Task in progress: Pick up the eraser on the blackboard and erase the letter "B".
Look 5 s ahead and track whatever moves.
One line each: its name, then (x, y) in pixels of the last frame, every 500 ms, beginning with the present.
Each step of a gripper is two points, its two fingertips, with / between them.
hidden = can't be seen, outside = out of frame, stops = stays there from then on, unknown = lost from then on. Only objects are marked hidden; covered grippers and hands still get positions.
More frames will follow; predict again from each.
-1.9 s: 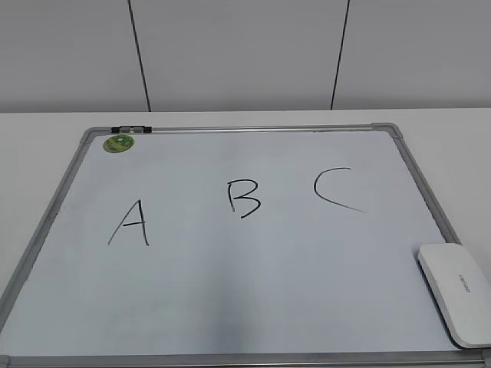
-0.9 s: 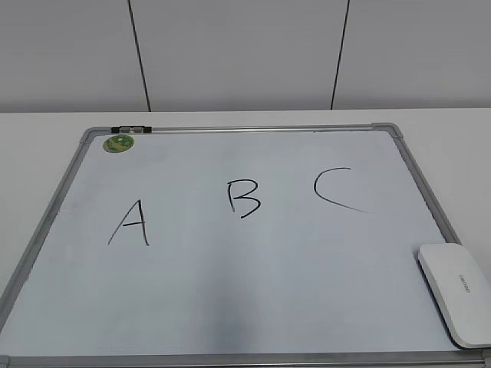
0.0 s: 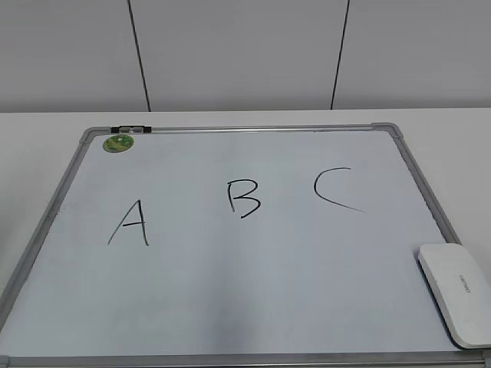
robot's left gripper: outside outside/(18, 130) (29, 171)/(68, 172) (37, 194)/(66, 190) (45, 200)/(71, 196) (52, 199)/(73, 195) (56, 200)/(74, 196) (58, 200)/(74, 197) (62, 208)/(74, 205) (67, 209)/(74, 207) (70, 209)/(72, 208)

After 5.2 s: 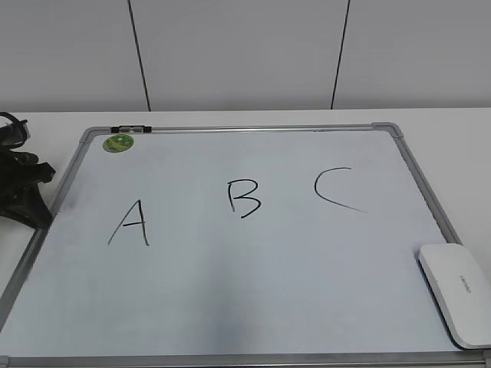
white board eraser: (460, 294) (460, 294) (460, 294) (460, 294) (460, 294) (460, 294) (460, 294) (460, 294) (460, 294) (459, 278) (456, 236)
robot's right gripper: outside outside outside outside (466, 280)/outside (457, 296)/outside (447, 300)/outside (442, 291)/(489, 284) (439, 303)/(485, 297) (439, 310)/(481, 306) (441, 260)/(485, 256)

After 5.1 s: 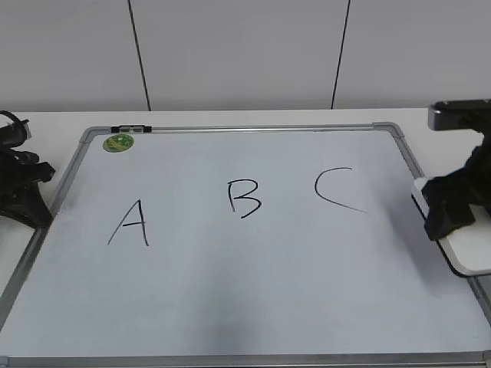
white board eraser: (456, 225) (372, 182) (307, 177) (276, 182) (259, 186) (254, 189) (249, 193) (251, 193) (263, 187) (275, 182) (261, 188)
robot's right gripper: (433, 237)/(476, 232) (340, 189)/(376, 178) (280, 186)/(311, 179) (253, 182)/(282, 175) (244, 191)/(272, 181) (251, 191)/(277, 178) (241, 194)/(267, 182) (212, 209)/(238, 194) (230, 203)/(254, 185) (260, 190)/(284, 174) (240, 199)/(264, 181)

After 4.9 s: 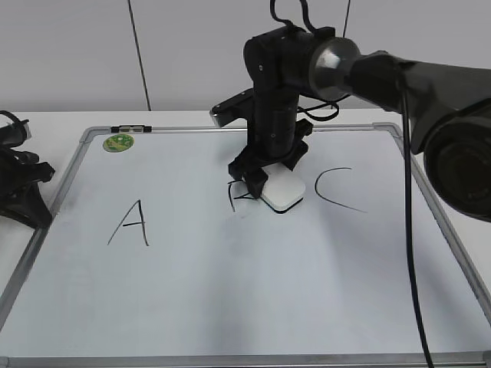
white board eraser: (272, 183) (230, 202) (233, 199) (270, 180) (277, 177) (261, 184) (246, 190) (241, 193) (252, 189) (267, 182) (282, 154)
robot's right gripper: (252, 193)/(276, 177) (209, 217)/(233, 196) (219, 211)/(243, 191) (259, 190)/(281, 172) (270, 185)/(293, 168) (255, 192)/(277, 175) (229, 204)/(251, 184) (222, 207)/(244, 187) (235, 200)/(258, 183) (256, 191)/(279, 175) (268, 175)/(291, 157)

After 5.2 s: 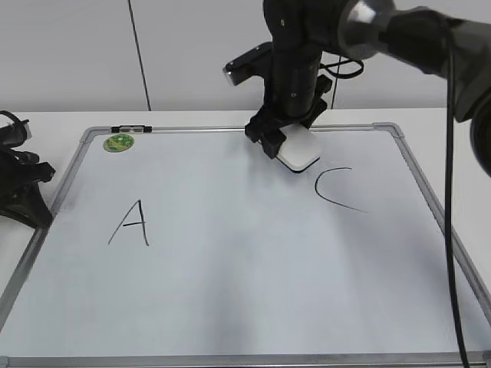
white board eraser: (287, 143) (308, 95) (408, 124) (435, 172) (429, 195) (427, 204) (426, 213) stops
robot's left gripper: (68, 209)/(70, 209) (68, 209)/(70, 209) (68, 209)/(70, 209) (68, 209)/(70, 209) (68, 209)/(70, 209) (68, 209)/(70, 208) (68, 209)/(70, 208) (63, 191)/(78, 188) (48, 148)/(71, 142) outside/(12, 35) outside
robot's right gripper: (270, 152)/(294, 134) (292, 107)/(320, 89) (405, 125)/(442, 115) (413, 188)/(452, 183) (411, 205)/(450, 204) (404, 217)/(443, 218) (406, 211)/(451, 211) (414, 173)/(457, 169) (414, 131)/(458, 127) (453, 45)/outside outside

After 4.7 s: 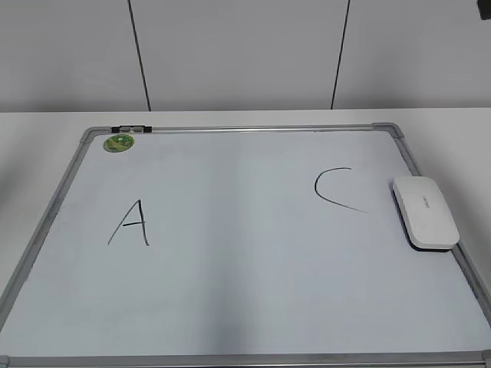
robot's right gripper: (485, 12)/outside outside outside outside stops

